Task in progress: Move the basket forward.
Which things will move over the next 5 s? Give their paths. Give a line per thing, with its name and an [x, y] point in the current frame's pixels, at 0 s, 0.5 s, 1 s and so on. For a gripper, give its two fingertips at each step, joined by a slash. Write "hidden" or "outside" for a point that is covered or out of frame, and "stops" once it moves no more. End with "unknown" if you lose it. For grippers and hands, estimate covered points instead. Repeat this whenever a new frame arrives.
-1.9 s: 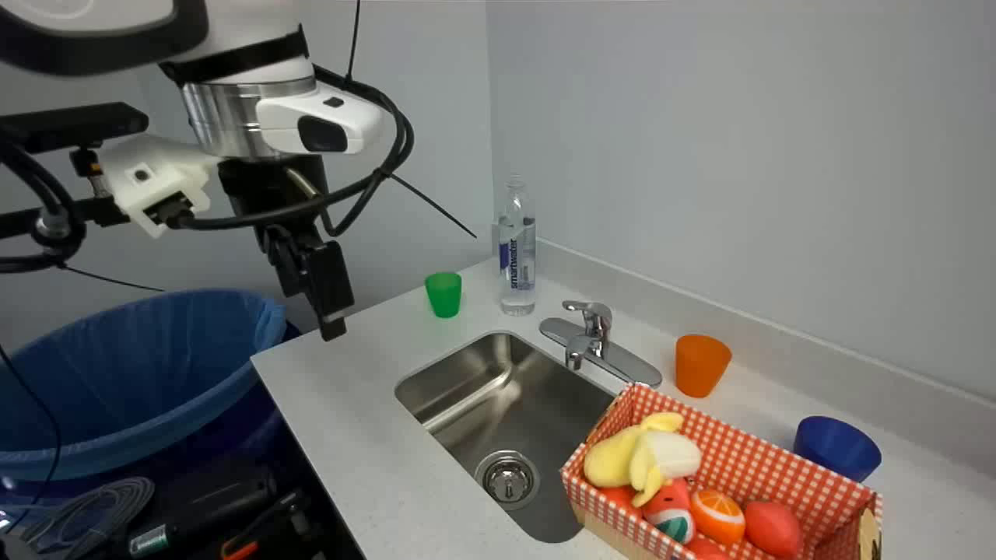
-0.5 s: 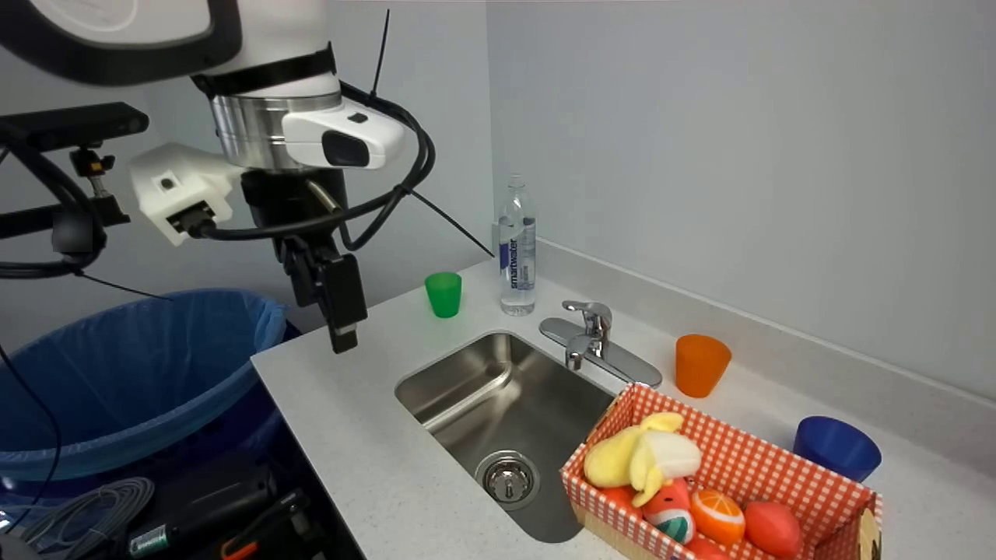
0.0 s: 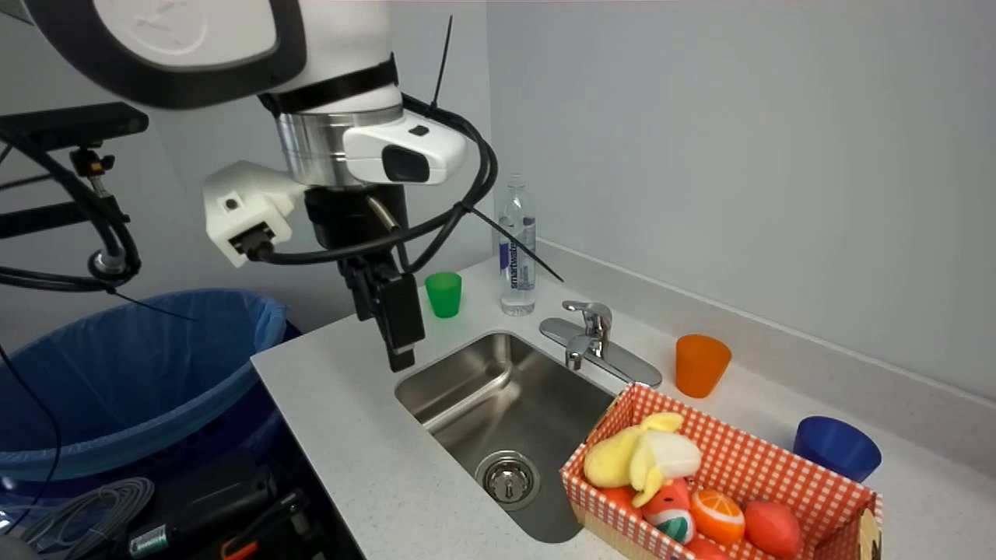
gripper: [402, 365]/[370, 320] [503, 404]/[469, 347] [586, 441]/[555, 374] [646, 475]/[626, 399] [651, 474]/[665, 405] [642, 462]/[676, 403] [644, 462]/[678, 403] [635, 468]/[670, 410] [622, 474]/[659, 417] [517, 483]/[563, 428] [505, 482]/[553, 425]

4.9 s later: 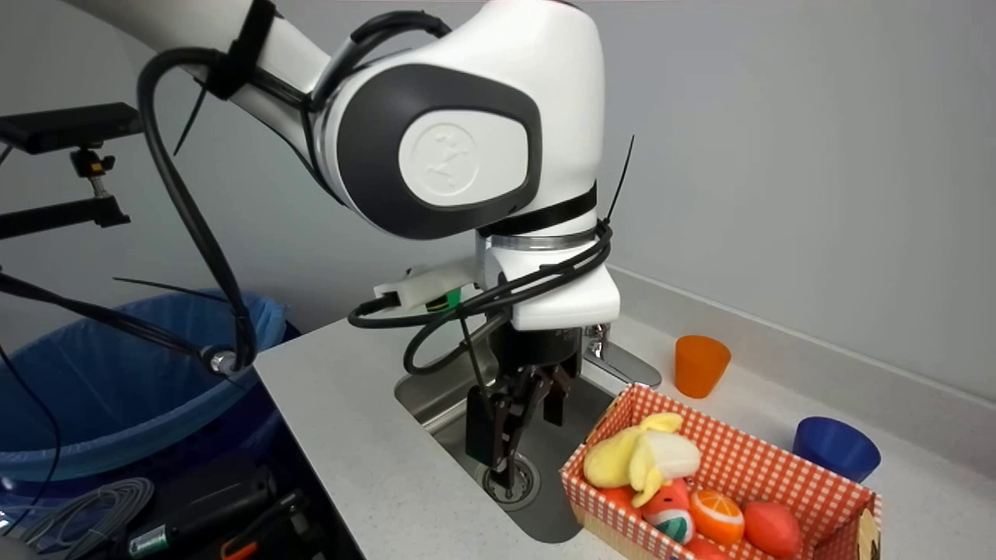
gripper: [506, 481]/[553, 425] [505, 482]/[553, 426] [513, 488]/[551, 429] [557, 496]/[564, 432] [604, 496]/[578, 431] [651, 496]/[590, 432] stops

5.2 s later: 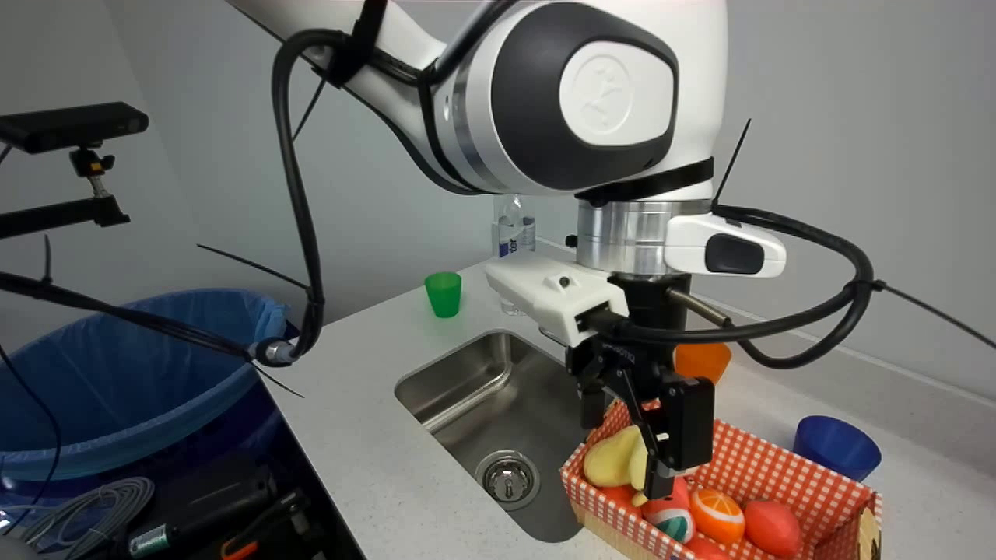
red checkered basket of toy fruit: [716, 493] [716, 493] [716, 493] [712, 500] [691, 509] [649, 510] [601, 507] [553, 504] [487, 489] [437, 474] [406, 471]
gripper: [657, 495]/[595, 432] [680, 505]/[619, 444] outside/[632, 502] outside outside outside outside outside [536, 547]/[527, 538] [500, 509]/[491, 503] [468, 501]/[458, 497]

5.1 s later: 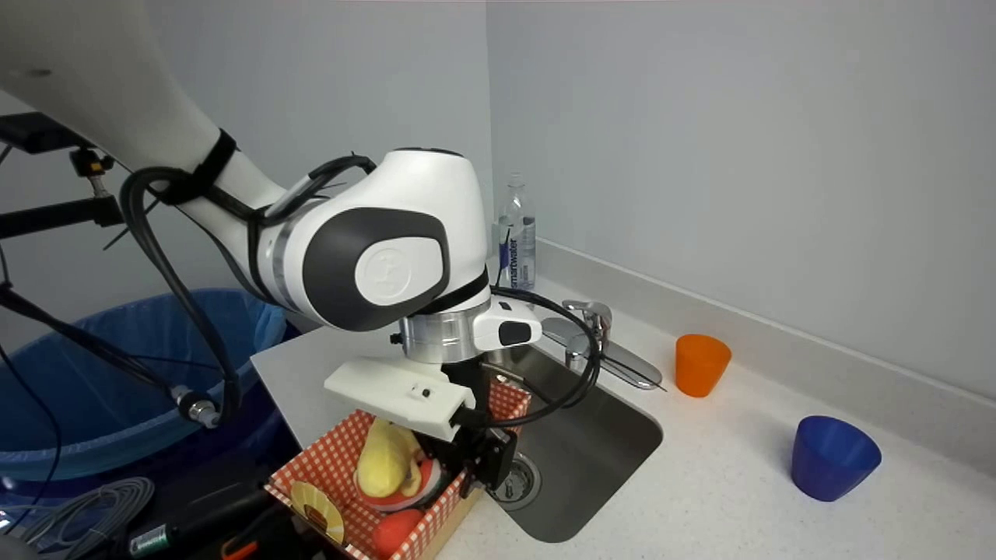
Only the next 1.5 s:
gripper: [470, 497]/[460, 493] [472, 491]/[462, 487] [488, 495]/[448, 480] [511, 483]/[444, 454]

